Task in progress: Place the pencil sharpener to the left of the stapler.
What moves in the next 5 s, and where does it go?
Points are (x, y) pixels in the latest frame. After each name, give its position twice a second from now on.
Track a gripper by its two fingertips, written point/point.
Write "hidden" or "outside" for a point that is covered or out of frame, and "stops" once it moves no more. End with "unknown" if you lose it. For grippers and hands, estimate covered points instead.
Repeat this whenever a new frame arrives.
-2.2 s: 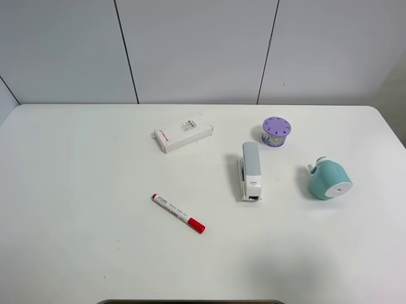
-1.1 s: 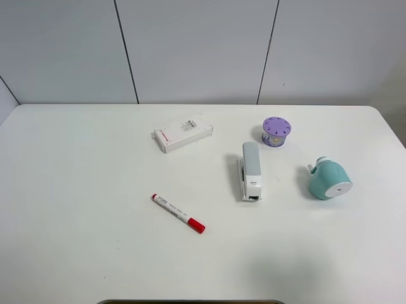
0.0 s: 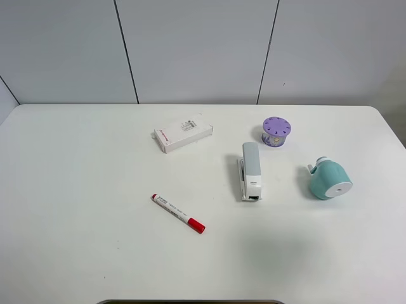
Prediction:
black robot gripper: outside outside outside outside (317, 170)/(367, 168) (310, 181)/(359, 177) (303, 192)/(351, 187) (307, 194)/(349, 189) (311, 194)/(347, 189) stops

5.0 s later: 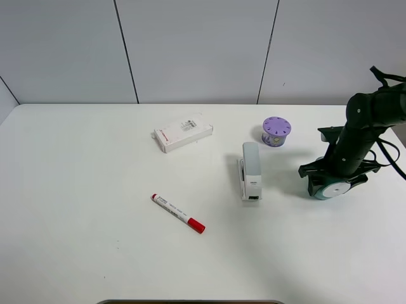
teal pencil sharpener: (330, 179) (332, 173) (332, 154) (315, 128) (286, 117) (255, 117) (227, 123) (208, 137) (199, 159) (199, 167) (199, 167)
black robot gripper: (311, 194)/(347, 189) (312, 189)/(349, 184) (311, 171)/(350, 166) (293, 145)/(334, 140) (264, 134)/(305, 129) (233, 134)/(274, 130) (205, 139)/(244, 137) (188, 152)/(222, 153) (181, 173)/(213, 174) (183, 181)/(213, 181) (183, 181)/(213, 181)

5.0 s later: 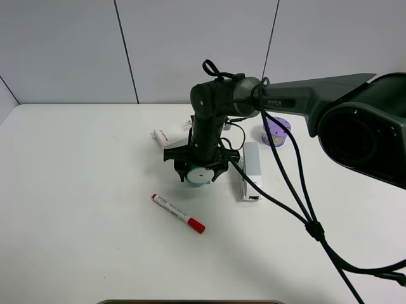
black robot gripper: (183, 181)/(213, 181) (182, 182)/(213, 181) (182, 182)/(213, 181) (180, 181)/(214, 181) (175, 181)/(219, 179) (176, 179)/(219, 177) (175, 173)/(219, 172) (170, 159)/(217, 157) (199, 129)/(249, 125) (233, 96)/(286, 90) outside

